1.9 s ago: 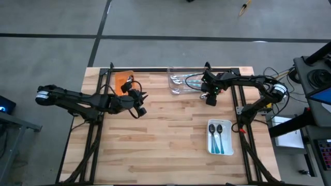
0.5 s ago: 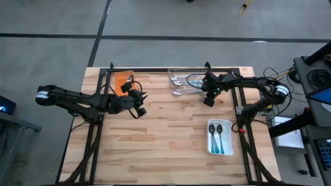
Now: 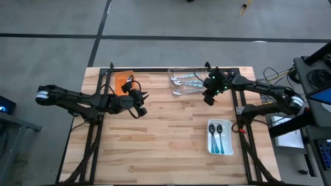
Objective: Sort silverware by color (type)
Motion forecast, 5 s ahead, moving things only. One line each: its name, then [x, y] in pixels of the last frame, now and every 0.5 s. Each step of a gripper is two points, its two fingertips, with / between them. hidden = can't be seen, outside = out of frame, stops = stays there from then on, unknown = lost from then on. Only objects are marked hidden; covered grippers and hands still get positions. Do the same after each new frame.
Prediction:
pink-handled metal spoon: [213, 97] [199, 99] [186, 101] [172, 102] [167, 103] [167, 102] [167, 102] [167, 102] [166, 102] [166, 102] [164, 100]
robot's left gripper: [147, 93]/[148, 95] [153, 104]/[154, 106] [161, 108]/[161, 110] [163, 110]/[164, 112] [159, 100]/[162, 106] [163, 98]/[167, 104] [165, 97]/[170, 103] [166, 96]/[169, 100] [167, 97]/[169, 100] stops
robot's right gripper: [202, 95]/[202, 95] [186, 91]/[186, 91] [179, 95]/[179, 95] [172, 98]/[172, 98] [168, 98]/[168, 98] stops

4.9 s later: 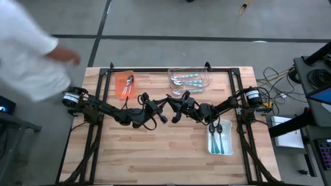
pink-handled metal spoon: [165, 101] [161, 99] [147, 89] [134, 83] [129, 82] [128, 83] [128, 84] [127, 84] [129, 81] [134, 82] [134, 78]
robot's left gripper: [168, 98]/[168, 98] [166, 96]/[166, 96] [150, 89]/[150, 89] [134, 85]/[134, 85] [125, 82]/[125, 82] [125, 85]/[125, 85] [124, 86]/[124, 86] [124, 85]/[124, 85] [128, 81]/[128, 81] [134, 85]/[134, 85] [136, 80]/[136, 80]
robot's right gripper: [167, 99]/[167, 98] [166, 100]/[168, 96] [172, 97]/[174, 93] [179, 92]/[181, 89] [182, 89]/[184, 86] stops

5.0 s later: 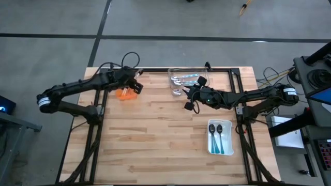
pink-handled metal spoon: [134, 78] [129, 81] [128, 83] stops
robot's left gripper: [136, 80]/[136, 80] [129, 76]/[129, 76] [127, 80]/[127, 80] [125, 84]/[125, 84] stops

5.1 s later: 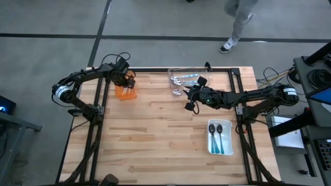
robot's left gripper: [125, 86]/[126, 86] [127, 81]/[129, 82] [141, 86]/[143, 88] [146, 91]/[147, 93] [146, 92]/[147, 94] [147, 94]/[148, 96] [147, 94]/[148, 96] [148, 98]/[149, 101] [149, 100]/[149, 103] [149, 98]/[149, 101] [149, 95]/[150, 98]
robot's right gripper: [183, 89]/[184, 87] [183, 89]/[184, 87] [184, 93]/[186, 92] [179, 98]/[180, 97] [176, 95]/[176, 95] [172, 87]/[172, 87] [181, 93]/[181, 93] [195, 94]/[195, 94] [201, 117]/[202, 117] [218, 135]/[219, 135] [221, 135]/[221, 135]

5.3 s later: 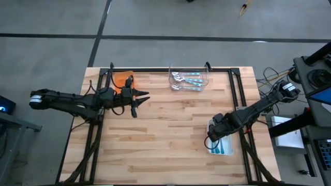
robot's right gripper: [219, 135]/[221, 133] [218, 139]/[223, 137] [218, 138]/[221, 136] [218, 138]/[221, 137] [220, 138]/[220, 138] [218, 138]/[218, 138] [218, 139]/[218, 139] [218, 137]/[218, 137] [215, 137]/[215, 137] [214, 136]/[214, 136] [212, 138]/[212, 138]

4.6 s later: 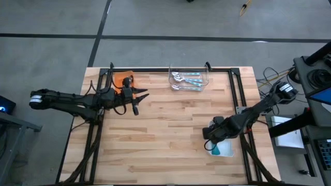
robot's left gripper: [148, 90]/[149, 93] [148, 90]/[149, 93] [148, 90]/[149, 93] [149, 94]/[150, 97] [149, 109]/[149, 112] [147, 116]/[146, 119] [142, 109]/[142, 113] [136, 105]/[136, 109] [133, 106]/[133, 107] [129, 119]/[129, 119] [130, 120]/[130, 120]
robot's right gripper: [214, 137]/[214, 137] [212, 138]/[213, 138] [211, 139]/[214, 139] [202, 134]/[203, 132] [188, 129]/[188, 126] [186, 129]/[186, 126] [192, 119]/[192, 116] [204, 115]/[204, 113] [208, 109]/[208, 106] [208, 112]/[208, 110] [208, 109]/[208, 106]

